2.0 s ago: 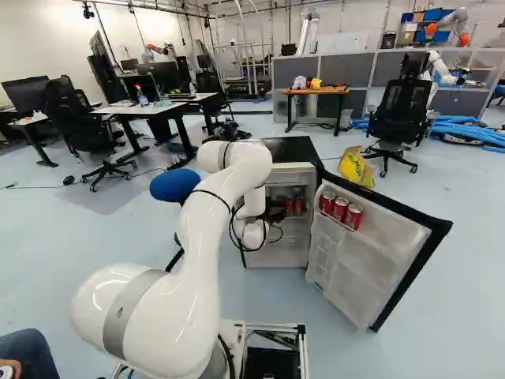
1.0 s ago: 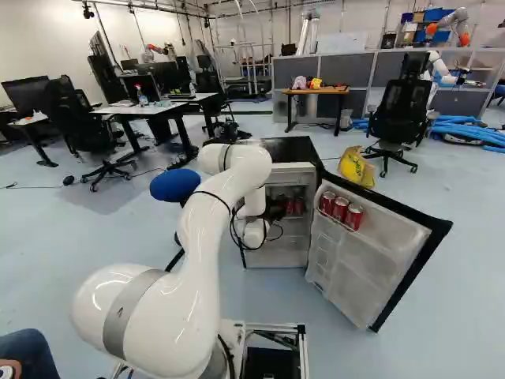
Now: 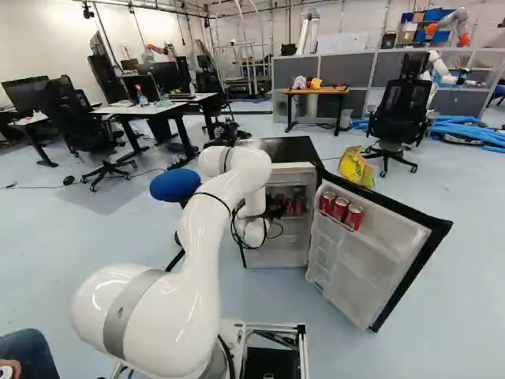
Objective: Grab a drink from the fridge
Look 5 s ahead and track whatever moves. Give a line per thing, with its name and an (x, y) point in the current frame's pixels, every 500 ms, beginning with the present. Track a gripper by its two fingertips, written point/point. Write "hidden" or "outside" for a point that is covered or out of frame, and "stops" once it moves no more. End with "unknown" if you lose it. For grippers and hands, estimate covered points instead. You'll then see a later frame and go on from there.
red soda can: (279, 204) (278, 204) (276, 204) (275, 204) (275, 204) (275, 204) (275, 204) (273, 204) (270, 206) (268, 207) (264, 208)
gripper: (262, 206)/(285, 208) (262, 205)/(284, 207) (263, 204)/(283, 205) (265, 203)/(283, 205) (268, 203)/(284, 205) (270, 203)/(282, 205) (269, 203)/(280, 205) (267, 204)/(279, 206) (264, 206)/(277, 207) (261, 207)/(275, 208) (257, 208)/(272, 209)

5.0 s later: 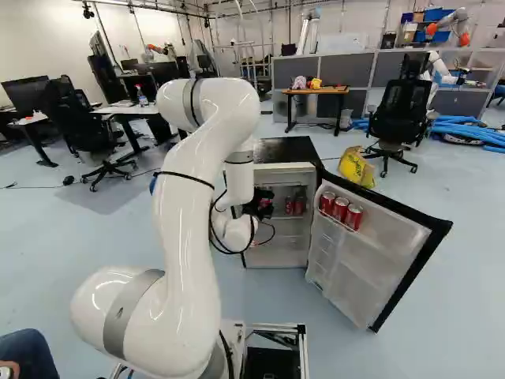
red soda can: (264, 208) (261, 209) (259, 210) (258, 206) (257, 202) (255, 198) (255, 194) (255, 189) (256, 185) (257, 181) (258, 176)
gripper: (257, 208)/(272, 209) (253, 209)/(269, 211) (250, 210)/(267, 212) (249, 206)/(267, 207) (248, 202)/(266, 203) (247, 197)/(265, 199) (246, 193)/(265, 195) (246, 189)/(265, 190) (247, 185)/(266, 186) (248, 181)/(267, 183) (248, 176)/(267, 178)

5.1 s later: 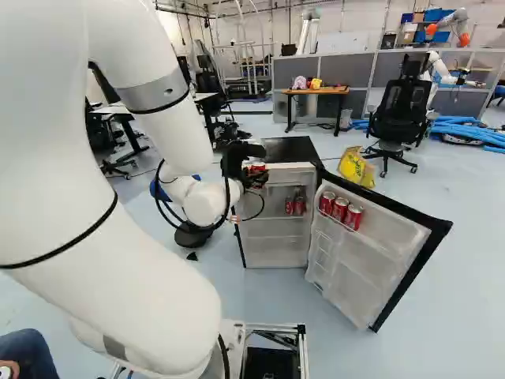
red soda can: (258, 175) (257, 170) (256, 161) (254, 151) (252, 141) (251, 138) (254, 137) (258, 137) (264, 137) (268, 137) (269, 137)
gripper: (249, 175)/(267, 177) (248, 169)/(267, 171) (246, 160)/(265, 161) (245, 149)/(263, 150) (243, 139)/(261, 140) (243, 134)/(260, 136) (246, 133)/(261, 135) (251, 133)/(266, 135) (257, 133)/(271, 135) (261, 133)/(275, 135) (263, 134)/(276, 135)

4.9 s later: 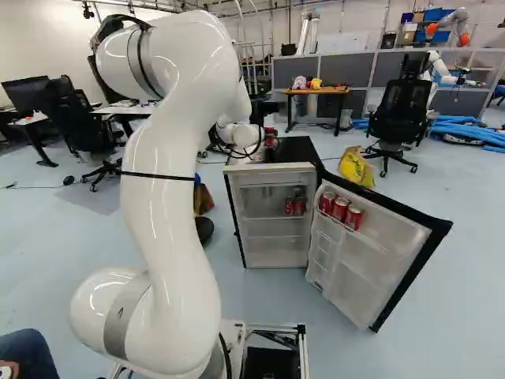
gripper: (263, 133)/(276, 135) (263, 135)/(276, 137) (260, 135)/(279, 137) (256, 136)/(283, 137) (254, 138)/(283, 140) (254, 137)/(285, 139) (253, 139)/(286, 141) (257, 145)/(291, 148) (268, 153)/(303, 160) (282, 159)/(316, 168) (295, 162)/(329, 173)

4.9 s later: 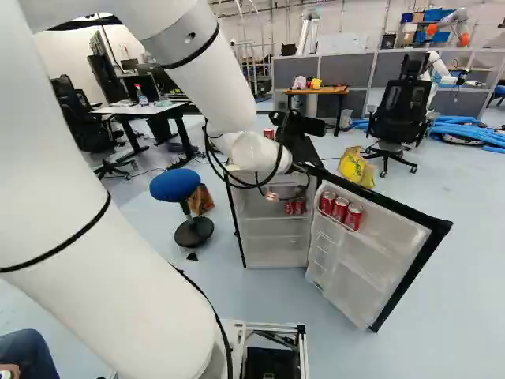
gripper: (293, 162)/(327, 173) (308, 162)/(341, 175) (323, 162)/(356, 178) (339, 159)/(371, 173) (352, 157)/(386, 172) (359, 152)/(400, 166) (361, 150)/(405, 164) (357, 154)/(402, 167) (355, 161)/(399, 175) (355, 167)/(398, 182) (359, 171)/(401, 188)

